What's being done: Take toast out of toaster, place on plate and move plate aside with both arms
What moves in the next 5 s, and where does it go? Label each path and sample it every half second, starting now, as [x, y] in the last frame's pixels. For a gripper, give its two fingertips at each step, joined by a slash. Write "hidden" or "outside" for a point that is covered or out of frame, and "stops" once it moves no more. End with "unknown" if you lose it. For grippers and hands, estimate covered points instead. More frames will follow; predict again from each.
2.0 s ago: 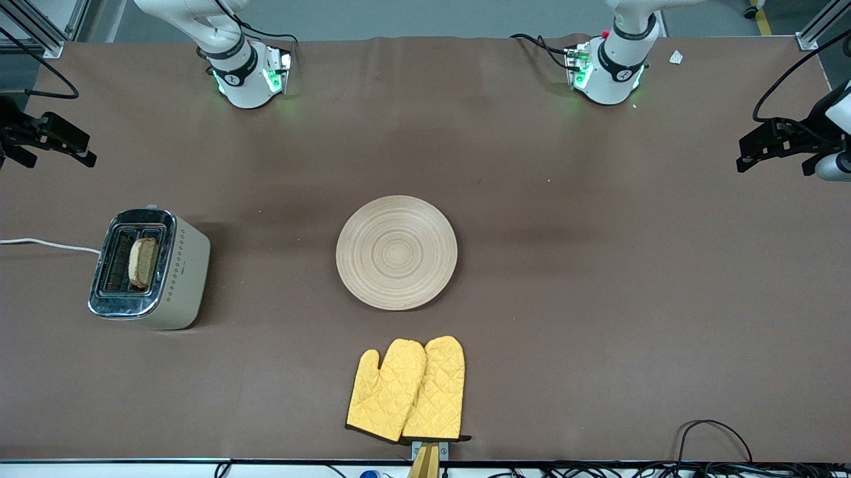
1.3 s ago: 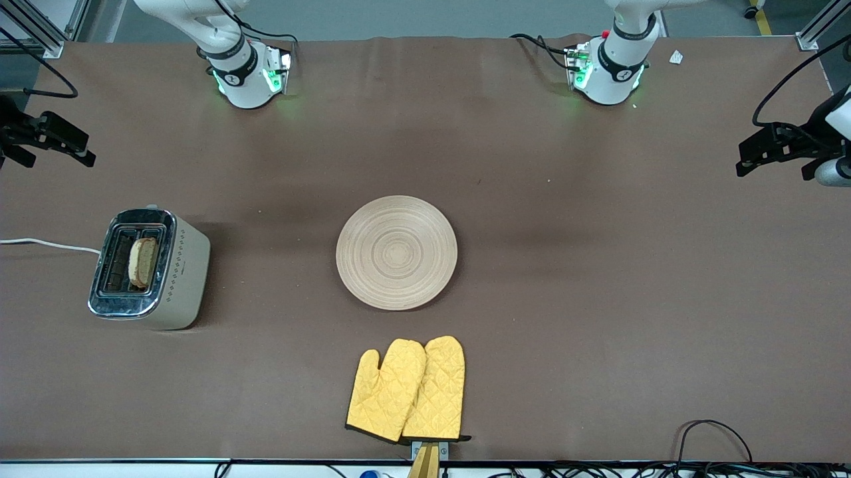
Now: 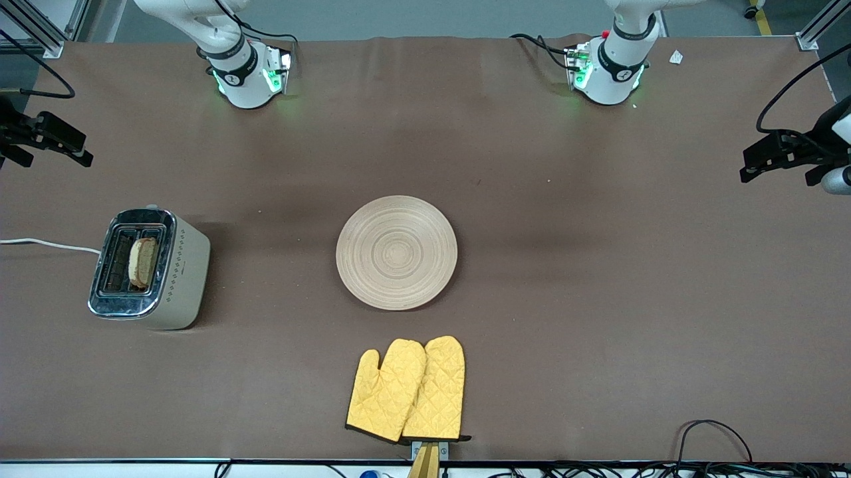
slice of toast: [145, 263] [145, 263] [145, 263] [145, 263] [145, 263] [145, 263] [137, 260] [139, 252] [236, 256] [355, 249] [380, 260]
robot's left gripper: [743, 178]/[803, 181] [731, 190]/[789, 194] [711, 204]/[767, 210] [705, 218]/[760, 225] [681, 246]/[733, 254] [643, 266]/[689, 275] [581, 265]/[617, 278] [540, 264]/[565, 282] [529, 272]/[548, 289] [510, 273]/[525, 285] [482, 268]/[495, 278]
robot's right gripper: [33, 162]/[88, 162] [33, 162]/[88, 162] [33, 162]/[88, 162] [66, 193]/[116, 193] [98, 246]/[141, 246] [123, 257]/[152, 257] [139, 260]/[144, 260] [86, 242]/[92, 242] [214, 254]/[218, 254] [348, 242]/[351, 242] [372, 257]/[376, 257]

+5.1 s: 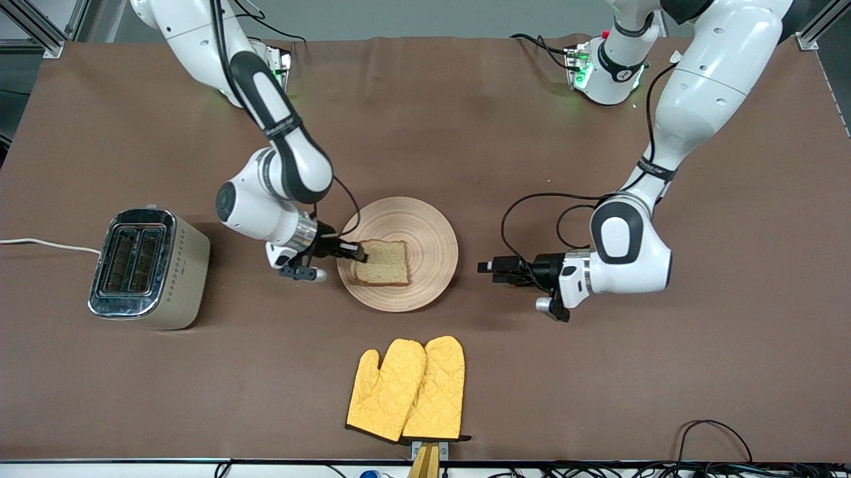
slice of toast: [380, 263] [364, 260] [363, 260] [363, 260] [369, 267] [374, 273] [380, 280] [483, 321] [561, 324] [593, 300] [589, 291]
round wooden plate: [398, 254] [394, 255] [392, 256] [392, 256] [397, 264] [403, 271] [408, 279] [513, 318] [592, 319] [622, 297] [617, 288]
robot's left gripper: [478, 268]/[492, 277] [464, 263]/[475, 271] [454, 259]/[464, 266] [449, 255]/[457, 261] [442, 251]/[449, 256] [440, 250]/[442, 251] [458, 270]/[459, 271] [563, 308]/[564, 309] [654, 305]/[654, 305] [680, 277]/[681, 278] [666, 275]/[666, 276]
robot's right gripper: [363, 258]/[366, 258] [333, 253]/[346, 255] [292, 246]/[318, 252] [202, 234]/[246, 240] [60, 203]/[112, 210] [23, 153]/[76, 160] [41, 151]/[94, 157] [43, 149]/[96, 155] [50, 149]/[103, 154] [57, 149]/[110, 152] [59, 146]/[113, 150]

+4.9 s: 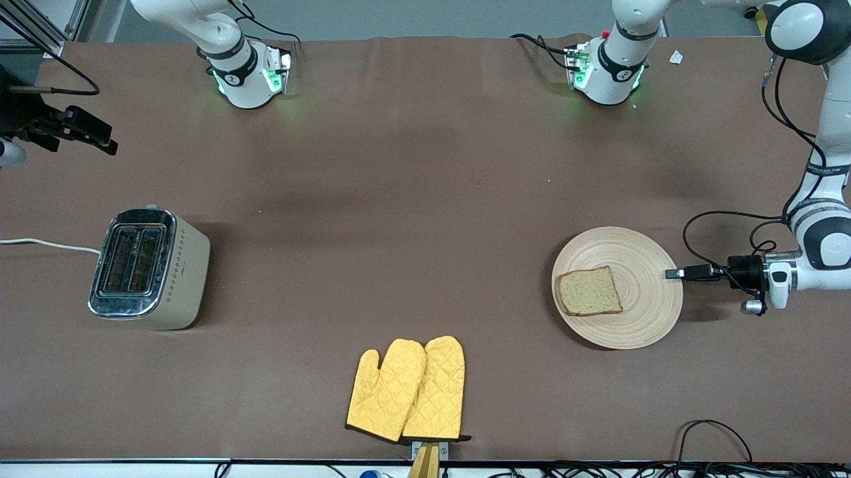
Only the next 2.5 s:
robot's left gripper: [666, 275]/[667, 276] [687, 286]/[691, 291] [750, 294]/[767, 299] [779, 279]/[811, 278] [741, 231]/[795, 229] [756, 169]/[815, 165]

